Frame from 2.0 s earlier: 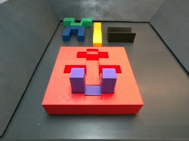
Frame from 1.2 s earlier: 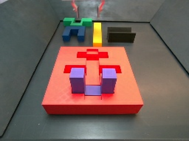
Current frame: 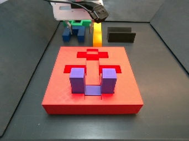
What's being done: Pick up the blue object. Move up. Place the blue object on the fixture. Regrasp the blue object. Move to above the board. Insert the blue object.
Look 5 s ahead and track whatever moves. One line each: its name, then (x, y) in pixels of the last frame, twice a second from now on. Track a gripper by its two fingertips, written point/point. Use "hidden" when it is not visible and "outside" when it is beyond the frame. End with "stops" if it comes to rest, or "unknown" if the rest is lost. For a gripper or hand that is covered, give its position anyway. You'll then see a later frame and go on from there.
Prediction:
blue U-shaped block: (74, 33) (74, 33) (74, 33) (74, 33) (74, 33) (74, 32) (73, 33) (73, 30) (75, 25) (84, 16) (93, 12)
gripper: (90, 33)/(72, 33) (89, 35)/(72, 36) (89, 37)/(72, 38) (89, 37)/(72, 38) (84, 38)/(77, 38) (84, 37)/(77, 37) (85, 37)/(77, 37) (84, 31)/(76, 31) (86, 27)/(77, 28) (98, 20)/(89, 21) (108, 14)/(99, 14)

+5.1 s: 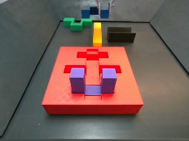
blue U-shaped block: (95, 11) (103, 13) (107, 17) (110, 18) (113, 18) (116, 18) (119, 19) (121, 21) (124, 22) (124, 25) (124, 29)
gripper: (110, 14)/(100, 14) (117, 13)/(108, 14) (122, 14)/(112, 14) (124, 23)/(115, 23) (128, 23)/(119, 23) (131, 16)/(122, 15) (130, 18)/(122, 17) (134, 17)/(125, 17) (138, 18)/(129, 19) (137, 23)/(129, 24) (145, 18)/(125, 19)

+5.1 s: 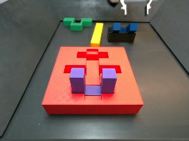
gripper: (146, 15)/(126, 16) (149, 13)/(129, 13) (156, 14)/(135, 15) (160, 14)/(139, 15) (152, 16)/(132, 17) (147, 19)/(127, 20) (146, 21)/(126, 23) (146, 25)/(127, 26) (145, 28)/(126, 29) (144, 29)/(125, 29) (139, 28)/(130, 28)

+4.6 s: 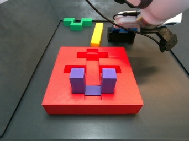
blue U-shaped block: (124, 29) (125, 29) (125, 29) (126, 27) (127, 23) hidden hidden hidden hidden (88, 5) (103, 16)
gripper: (144, 29)/(125, 29) (139, 28)/(130, 28) (138, 28)/(129, 28) (138, 28)/(129, 28) (144, 6)/(134, 6) outside outside outside outside outside (126, 9)/(112, 10)

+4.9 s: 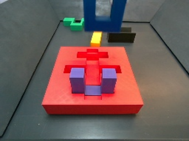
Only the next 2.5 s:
blue U-shaped block: (104, 14) (101, 24) (97, 34) (95, 39) (94, 42) (92, 43)
gripper: (126, 4)/(111, 4) (123, 23)/(110, 23) (118, 30)/(105, 31) (113, 31)/(100, 33) (112, 35)/(99, 35) (111, 35)/(98, 35)

